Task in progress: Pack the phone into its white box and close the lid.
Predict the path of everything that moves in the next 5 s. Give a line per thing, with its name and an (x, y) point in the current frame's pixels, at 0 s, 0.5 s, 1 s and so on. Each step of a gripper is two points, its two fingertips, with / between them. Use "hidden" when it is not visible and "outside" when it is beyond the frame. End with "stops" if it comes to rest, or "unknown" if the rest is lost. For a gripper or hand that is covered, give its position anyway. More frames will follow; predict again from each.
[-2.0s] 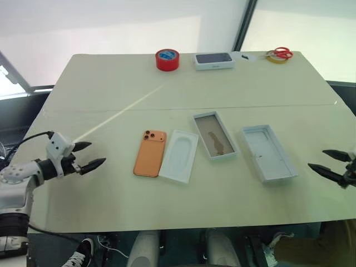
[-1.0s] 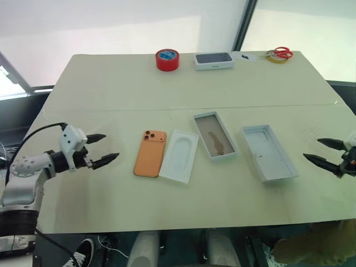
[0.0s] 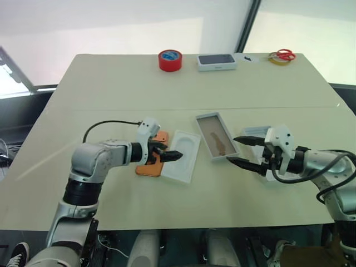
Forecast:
white insert tray: (181, 156) (185, 159) (185, 159) (185, 154) (183, 132) (184, 130) (186, 129) (192, 131) (198, 137) stops
white box base with brown interior: (217, 137) (217, 137) (217, 137) (217, 137) (216, 137) (209, 140) (202, 142) (197, 144) stops
left gripper: (183, 155)/(168, 147) (192, 153)/(186, 154) (183, 154)/(178, 155) (177, 151)/(175, 152) (174, 132)/(172, 133) (175, 130)/(173, 132) (176, 129)/(174, 131) (183, 130)/(181, 132) (189, 133)/(185, 132) (167, 140)/(156, 127) (154, 135)/(141, 122)
right gripper: (226, 158)/(233, 139) (226, 158)/(234, 139) (228, 156)/(235, 138) (226, 154)/(233, 136) (222, 161)/(225, 142) (218, 166)/(221, 145) (214, 171)/(217, 147) (222, 165)/(227, 142) (222, 152)/(229, 133) (199, 127)/(199, 124) (192, 153)/(193, 151)

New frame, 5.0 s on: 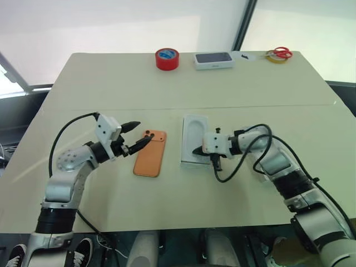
orange phone: (151, 154) (151, 154) (147, 154) (147, 154) (149, 152) (148, 151) (149, 149) (146, 144) (148, 139) (151, 128) (154, 118)
white insert tray: (196, 139) (194, 148) (191, 148) (192, 149) (194, 150) (194, 150) (192, 149) (191, 149) (190, 148) (187, 141) (184, 134)
white box base with brown interior: (196, 144) (194, 150) (191, 150) (192, 151) (194, 151) (194, 151) (192, 151) (191, 151) (190, 149) (187, 143) (184, 136)
left gripper: (154, 135)/(141, 122) (152, 135)/(139, 122) (133, 146)/(127, 150) (141, 147)/(136, 152) (155, 149)/(150, 153) (156, 147)/(152, 151) (154, 146)/(151, 150) (150, 141)/(147, 145) (151, 135)/(148, 139) (154, 125)/(152, 129) (158, 115)/(155, 119)
right gripper: (192, 153)/(193, 151) (184, 150)/(184, 148) (163, 135)/(164, 133) (162, 149)/(162, 146) (161, 149)/(161, 147) (161, 149)/(161, 147) (161, 149)/(161, 147) (173, 164)/(173, 151) (186, 180)/(184, 161) (185, 170)/(184, 158) (184, 161)/(184, 154)

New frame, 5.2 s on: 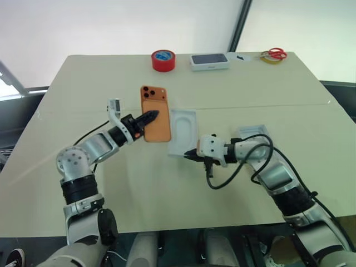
orange phone: (156, 114) (163, 126) (177, 140) (181, 142) (183, 144) (189, 145) (217, 148) (225, 150) (224, 150) (223, 150) (221, 150)
white insert tray: (183, 131) (182, 143) (184, 143) (184, 143) hidden hidden hidden hidden hidden hidden hidden
white box base with brown interior: (183, 133) (182, 145) (184, 145) (183, 145) (184, 146) (189, 147) (218, 150) (226, 152) (225, 152) (224, 152) (221, 152)
white box lid with phone picture: (264, 152) (265, 153) (267, 154) (267, 154) (268, 154) (270, 155) (274, 156) (273, 156) (272, 156) (271, 155) (269, 154)
left gripper: (159, 111)/(156, 115) (167, 123)/(164, 127) (182, 133)/(178, 138) (183, 131)/(179, 136) (176, 136)/(172, 139) (175, 141)/(174, 143) (202, 147)/(200, 148) (204, 145)/(198, 140) (186, 146)/(177, 132) (167, 160)/(162, 137) (164, 168)/(161, 143)
right gripper: (184, 157)/(184, 153) (193, 164)/(194, 154) (209, 156)/(211, 142) (206, 156)/(209, 142) (205, 154)/(207, 143) (206, 150)/(207, 147) (231, 149)/(232, 147) (241, 148)/(245, 137) (243, 150)/(252, 137) (244, 159)/(253, 156) (244, 160)/(250, 162)

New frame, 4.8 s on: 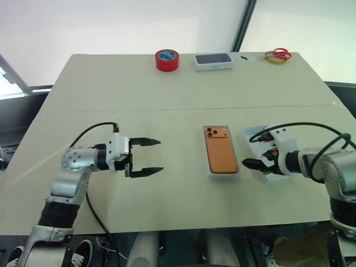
white box lid with phone picture: (269, 154) (267, 154) (257, 136) (236, 116) (214, 132) (191, 148) (202, 148) (213, 150) (221, 150) (223, 147) (224, 148)
left gripper: (164, 168)/(161, 142) (164, 168)/(160, 142) (165, 160)/(162, 144) (169, 150)/(168, 148) (177, 151)/(176, 149) (185, 151)/(184, 150) (191, 151)/(190, 150) (195, 152)/(194, 151) (202, 147)/(201, 146) (204, 140)/(203, 138) (204, 137)/(203, 135)
right gripper: (242, 162)/(249, 164) (246, 158)/(250, 160) (240, 141)/(242, 145) (222, 121)/(223, 127) (204, 132)/(206, 136) (186, 144)/(188, 146) (204, 141)/(206, 143) (224, 141)/(225, 143) (234, 139)/(235, 141) (236, 137)/(237, 140) (237, 132)/(238, 134)

